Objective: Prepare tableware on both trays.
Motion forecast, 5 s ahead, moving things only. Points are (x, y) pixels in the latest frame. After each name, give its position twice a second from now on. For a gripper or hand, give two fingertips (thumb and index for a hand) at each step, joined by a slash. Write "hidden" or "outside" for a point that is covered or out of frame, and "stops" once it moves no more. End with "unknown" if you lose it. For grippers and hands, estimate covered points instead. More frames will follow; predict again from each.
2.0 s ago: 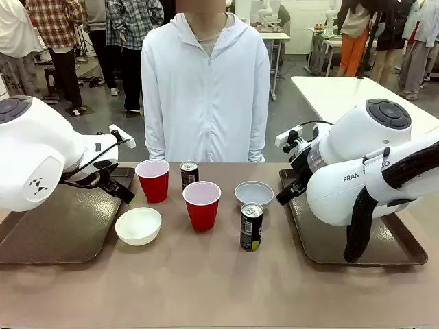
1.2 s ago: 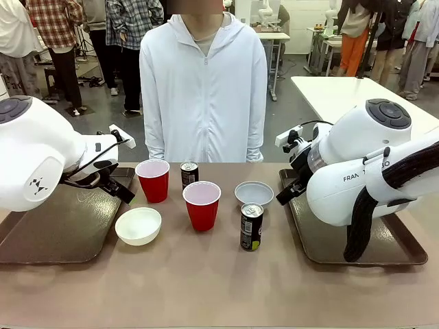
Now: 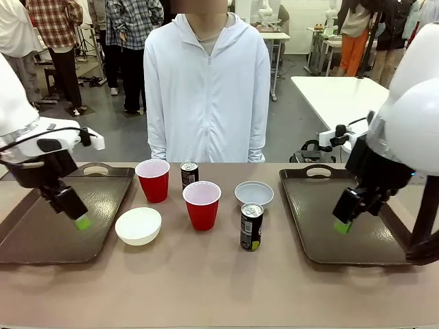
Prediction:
black soda can: (190, 178) (190, 178) (190, 178) (190, 178) (190, 178) (190, 178) (190, 178) (190, 178) (190, 178) (195, 144) (205, 95)
hand on the right: outside outside outside outside outside outside outside (224, 158)/(218, 150) (199, 178)/(190, 171) (198, 148)/(189, 145) (212, 97)/(199, 103)
robot's left gripper: (85, 227)/(64, 212) (81, 224)/(60, 210) (29, 190)/(20, 199) (2, 174)/outside (5, 175)/(1, 201) outside outside outside outside (45, 181)/(16, 188) (115, 216)/(81, 206)
robot's right gripper: (371, 213)/(342, 229) (374, 209)/(345, 224) (384, 207)/(373, 193) (433, 213)/(430, 187) outside/(437, 197) outside stops

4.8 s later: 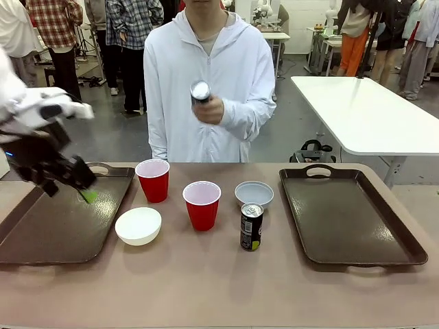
black soda can: (200, 96) (211, 94) (222, 92) (301, 139) (350, 170) (350, 174) stops
white bowl: (139, 226) (139, 226) (139, 226) (139, 226) (139, 226) (139, 226) (139, 226) (141, 225) (150, 219) (142, 211) (114, 199)
hand on the left: outside outside outside outside outside outside outside outside outside (174, 154)/(169, 161) (171, 165)/(149, 177)
hand on the right: (208, 98)/(194, 106) (219, 94)/(207, 100) (231, 90)/(219, 95) (312, 138)/(294, 140) (359, 161)/(339, 167) (357, 154)/(338, 167) outside outside outside outside outside
robot's left gripper: (90, 199)/(56, 194) (139, 234)/(106, 222) (142, 242)/(111, 233) (145, 238)/(114, 229) (150, 216)/(117, 213) (150, 215)/(118, 214) (141, 219)/(119, 218) (136, 219)/(128, 219) (134, 217)/(132, 217) (126, 211)/(125, 211) (97, 194)/(95, 194)

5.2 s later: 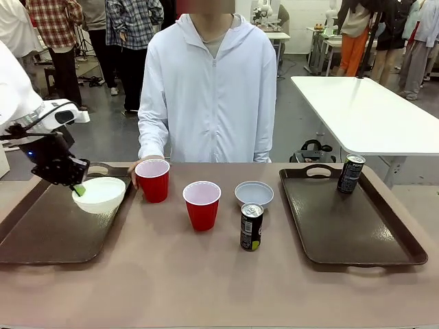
white bowl: (99, 195) (79, 189) (58, 205) (44, 228) (60, 224) (75, 225) (80, 225) stops
red plastic cup: (153, 180) (140, 172) (100, 164) (70, 174) stops
hand on the left: (169, 173)/(136, 188) (157, 166)/(127, 180) (119, 160)/(88, 172) (91, 171)/(59, 183) outside outside outside outside outside outside outside
robot's left gripper: (83, 194)/(81, 194) (60, 186)/(59, 186) (47, 205)/(45, 205) (15, 222)/(13, 222) (34, 221)/(33, 220) (60, 225)/(58, 225) (70, 224)/(53, 223) (70, 219)/(41, 215) (59, 211)/(27, 205) (57, 211)/(25, 205) (59, 193)/(32, 196)

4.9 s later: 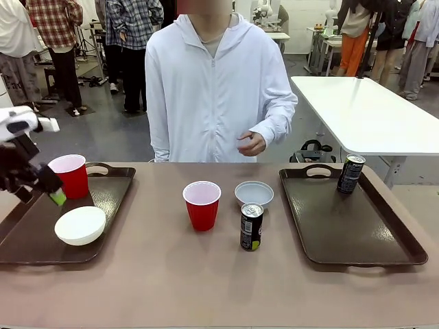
red plastic cup: (202, 205) (202, 205) (201, 176) (200, 97) (198, 66) (210, 124) (294, 165) (327, 180) stops
hand on the right: (238, 148)/(238, 138) (224, 204)/(198, 180) (220, 184)/(192, 168) (222, 94)/(189, 113) (217, 64)/(193, 82) (223, 112)/(214, 121) (306, 158)/(288, 160) (328, 166)/(306, 174) (303, 153)/(298, 157) outside outside
robot's left gripper: (60, 204)/(30, 201) (21, 150)/(8, 169) outside outside outside stops
robot's right gripper: outside outside (393, 183)/(362, 165) (354, 175)/(320, 168) (353, 173)/(320, 166) (315, 170)/(285, 172) (326, 189)/(294, 193) (392, 203)/(352, 206) (376, 200)/(338, 202) (352, 195)/(317, 195) (337, 196)/(304, 197)

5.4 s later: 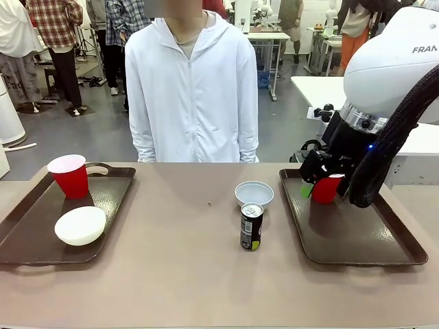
black soda can: (251, 227) (251, 227) (251, 227) (236, 187) (211, 121) (185, 97) (119, 156) (102, 178) stops
hand on the left: outside (188, 152)/(187, 161) (227, 182)/(219, 201) (238, 169)/(233, 191) (211, 113)/(219, 131) (186, 94)/(193, 104) (125, 155)/(109, 154) (116, 178)/(89, 178) (149, 166)/(131, 168) outside outside
robot's right gripper: (339, 194)/(305, 194) (327, 191)/(295, 194) (303, 185)/(275, 193) (360, 191)/(334, 205) (358, 195)/(333, 209) (338, 184)/(308, 193) (287, 181)/(257, 181) (280, 184)/(251, 181) (272, 192)/(254, 190) (271, 193)/(257, 191) (267, 191)/(266, 191)

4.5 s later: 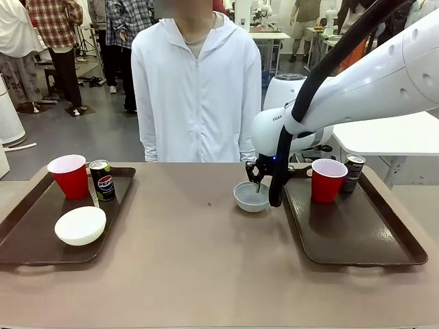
light blue bowl: (252, 197) (248, 191) (251, 199) (300, 207) (328, 211) (325, 216) (318, 218) stops
robot's right gripper: (271, 193)/(257, 191) (267, 191)/(266, 191) (270, 196)/(269, 196) (316, 204)/(315, 204) (356, 206)/(355, 206) (339, 213)/(338, 213) (343, 205)/(326, 207) (365, 192)/(333, 193) (382, 181)/(341, 179) stops

